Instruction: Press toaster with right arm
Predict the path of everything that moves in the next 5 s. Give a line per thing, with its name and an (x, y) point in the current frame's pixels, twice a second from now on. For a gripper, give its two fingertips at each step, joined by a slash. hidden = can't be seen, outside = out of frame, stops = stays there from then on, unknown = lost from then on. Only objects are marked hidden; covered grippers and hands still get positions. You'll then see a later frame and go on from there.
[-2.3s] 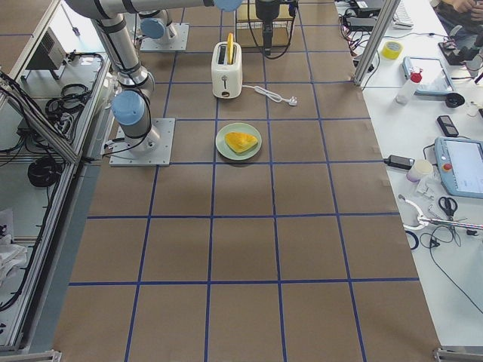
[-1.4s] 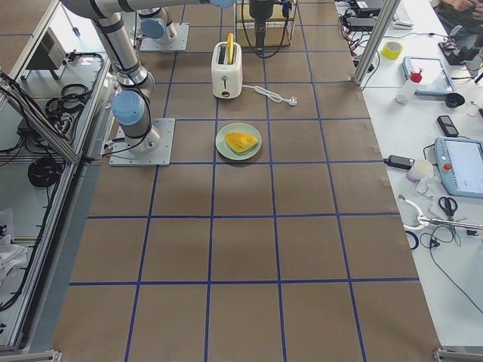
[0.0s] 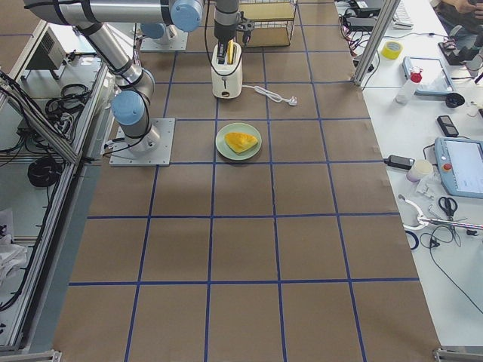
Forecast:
black robot gripper: (221, 64)/(221, 63) (224, 70)/(224, 69) (225, 75)/(225, 74) (225, 78)/(225, 77) (224, 81)/(224, 79) (223, 83)/(223, 81) (223, 85)/(223, 84) (224, 91)/(224, 89) (226, 96)/(226, 94) (229, 94)/(229, 93) (234, 93)/(234, 91)

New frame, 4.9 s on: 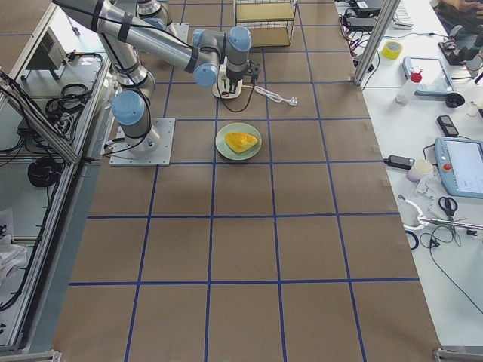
black robot gripper: (232, 94)/(232, 92) (241, 88)/(241, 86) (249, 82)/(249, 81) (253, 76)/(253, 75) (254, 70)/(254, 69) (258, 64)/(258, 63) (264, 60)/(264, 59) (268, 59)/(268, 57) stops

